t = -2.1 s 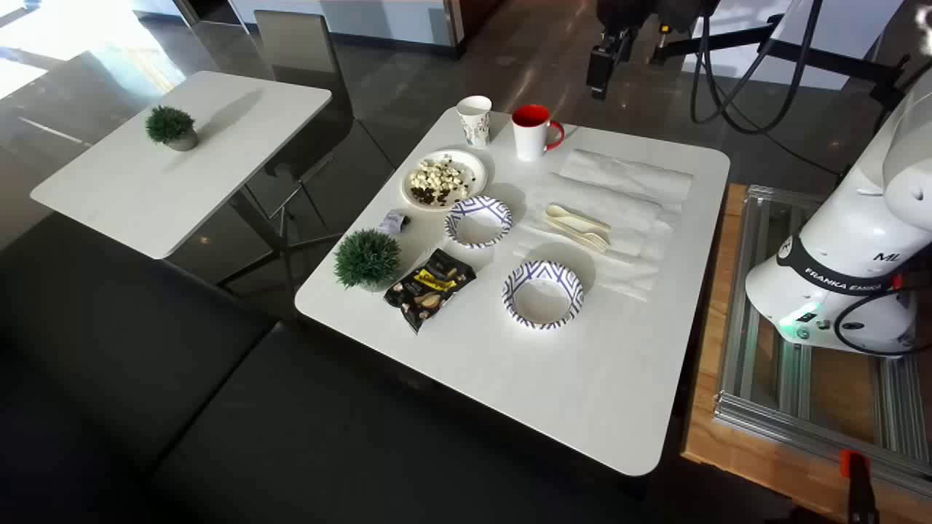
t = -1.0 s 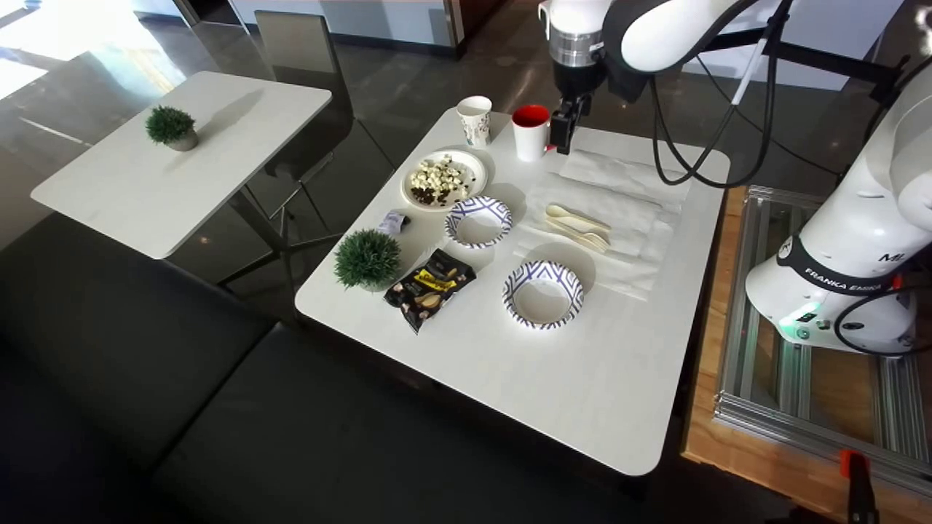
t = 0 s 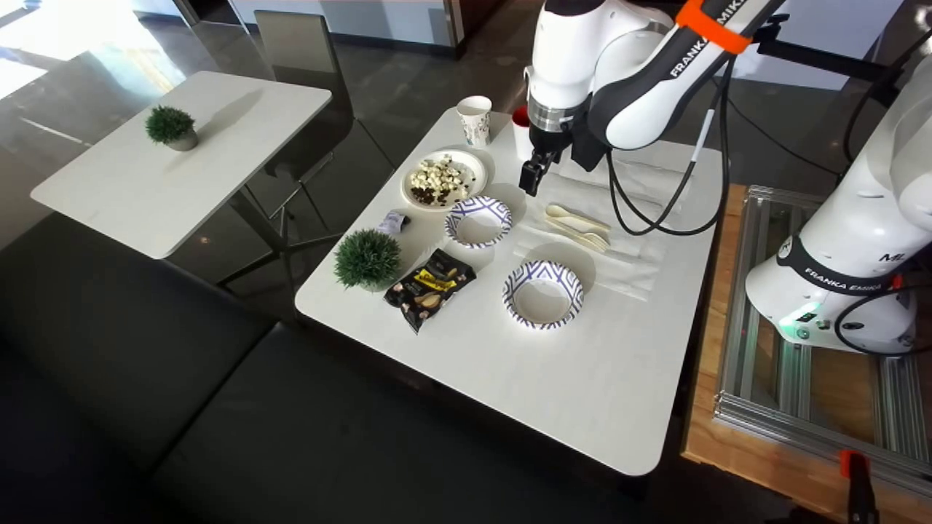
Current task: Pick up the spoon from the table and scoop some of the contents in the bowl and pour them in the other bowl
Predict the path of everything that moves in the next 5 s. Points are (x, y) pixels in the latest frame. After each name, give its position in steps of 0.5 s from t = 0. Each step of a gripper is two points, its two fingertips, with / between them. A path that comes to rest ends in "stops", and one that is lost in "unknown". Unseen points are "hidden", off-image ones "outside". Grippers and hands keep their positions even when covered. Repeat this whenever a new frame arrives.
cream plastic spoon: (577, 218) (577, 218) (577, 218) (577, 218) (577, 218) (577, 218) (577, 218) (577, 218) (576, 217) (567, 204) (546, 183)
gripper: (553, 162)/(531, 192) (559, 180)/(544, 211) (582, 212)/(568, 241) (593, 211)/(578, 238) (589, 201)/(574, 226) (585, 199)/(574, 219) (583, 204)/(575, 218) (579, 207)/(573, 220) (578, 214)/(575, 221) (570, 202)/(568, 206) (546, 178)/(544, 181)

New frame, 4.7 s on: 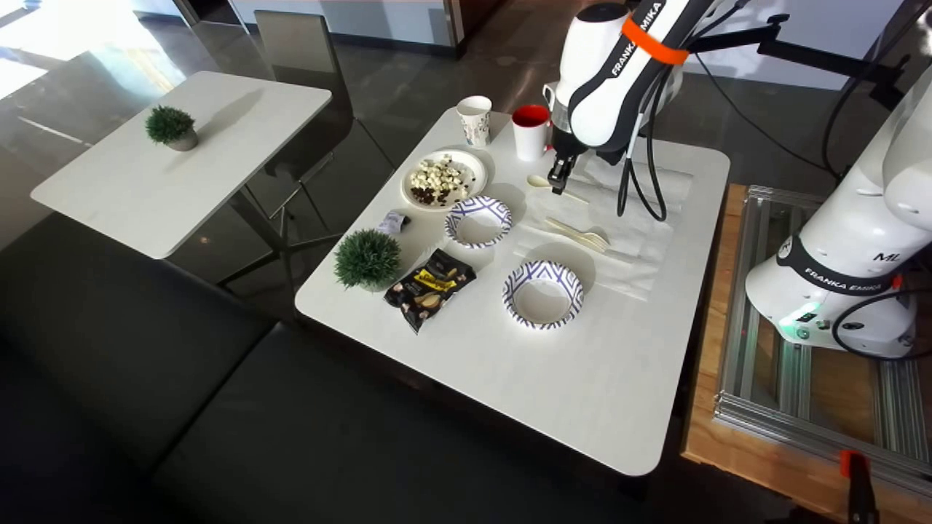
cream plastic spoon: (556, 189) (537, 177) (534, 182) (533, 189) stops
gripper: (559, 188)/(557, 192) (539, 173)/(537, 177) (534, 180)/(532, 183) (533, 190)/(531, 193) (531, 185)/(523, 199) (544, 169)/(525, 194) (542, 167)/(523, 192) (544, 167)/(525, 192) (539, 174)/(523, 195) (536, 183)/(524, 199) (533, 188)/(524, 200)

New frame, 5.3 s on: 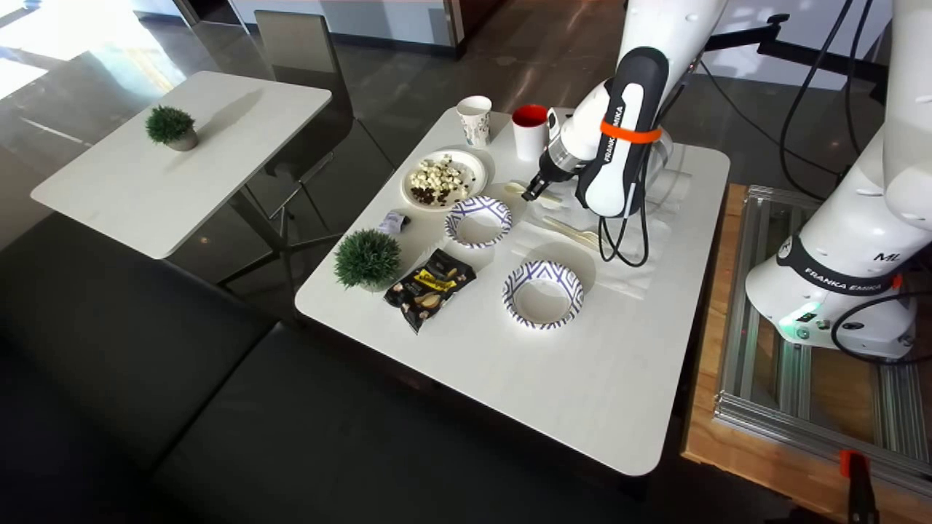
cream plastic spoon: (532, 195) (533, 192) (534, 191) (534, 191) (536, 189) (547, 182) (559, 174) (533, 158) (501, 140) (474, 128) (469, 144)
gripper: (530, 191)/(524, 198) (530, 191)/(527, 194) (535, 184)/(525, 197) (531, 188)/(525, 196) (530, 189)/(527, 192) (552, 171)/(550, 175) (554, 171)/(552, 175) (529, 149)/(528, 154) (492, 132)/(492, 137) (467, 125)/(467, 130) (465, 145)/(464, 149)

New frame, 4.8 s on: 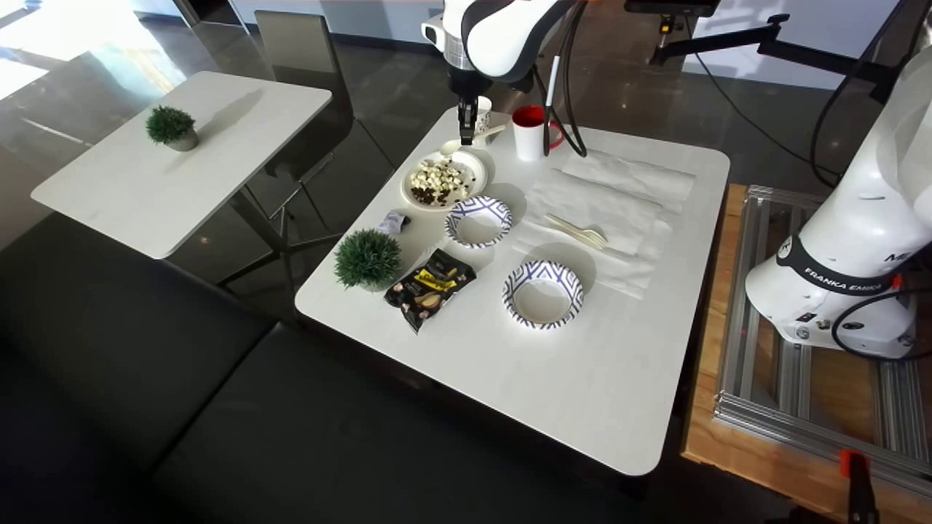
cream plastic spoon: (472, 138) (464, 152) (460, 167) (454, 173) (449, 178) (444, 182) (444, 184) (444, 185) (443, 187) stops
gripper: (467, 137)/(466, 141) (461, 153)/(460, 157) (456, 168)/(455, 172) (454, 170)/(453, 174) (446, 180)/(444, 183) (444, 188)/(442, 191) (447, 191)/(445, 193) (446, 191)/(444, 193) (443, 192)/(440, 194) (438, 190)/(435, 192) (436, 188)/(432, 190)

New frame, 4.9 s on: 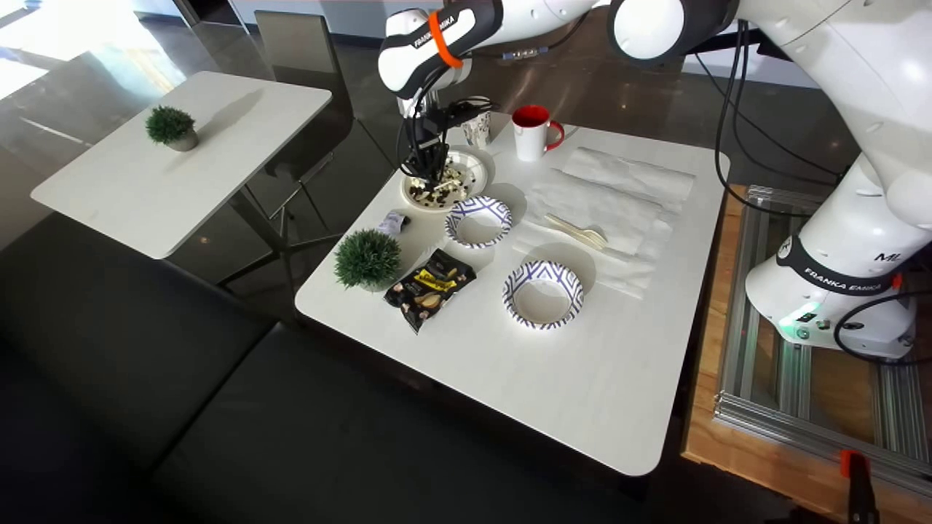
cream plastic spoon: (437, 188) (436, 188) (435, 188) (434, 188) (430, 186) (425, 184) (417, 182) stops
white paper bowl of popcorn and dark snacks: (444, 179) (444, 179) (444, 179) (444, 179) (440, 182) (433, 184) (424, 185) stops
gripper: (436, 188)/(432, 190) (435, 187)/(431, 189) (434, 187)/(431, 189) (434, 187)/(430, 189) (431, 186)/(428, 188) (424, 183)/(420, 185) (417, 179)/(414, 181) stops

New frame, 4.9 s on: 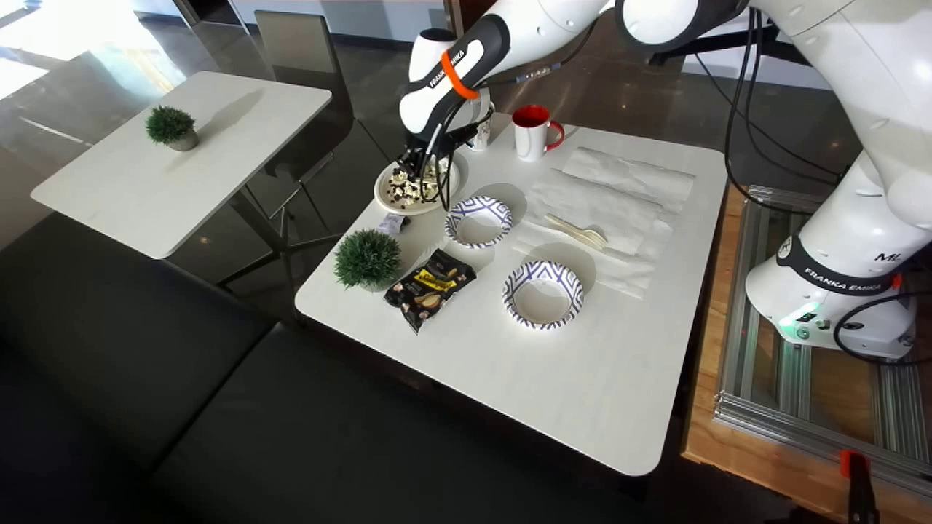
cream plastic spoon: (417, 176) (421, 172) (426, 167) (437, 160) (463, 149) (483, 145) (483, 161) (491, 192) (501, 186) (496, 190) (492, 199)
gripper: (415, 177)/(412, 180) (414, 174)/(411, 176) (412, 166)/(409, 169) (434, 155)/(431, 158) (461, 143)/(457, 146) (480, 137)/(477, 140) (477, 157)/(474, 161) (487, 192)/(486, 197) (503, 179)/(502, 184) (493, 188)/(494, 194) (486, 179)/(488, 185)

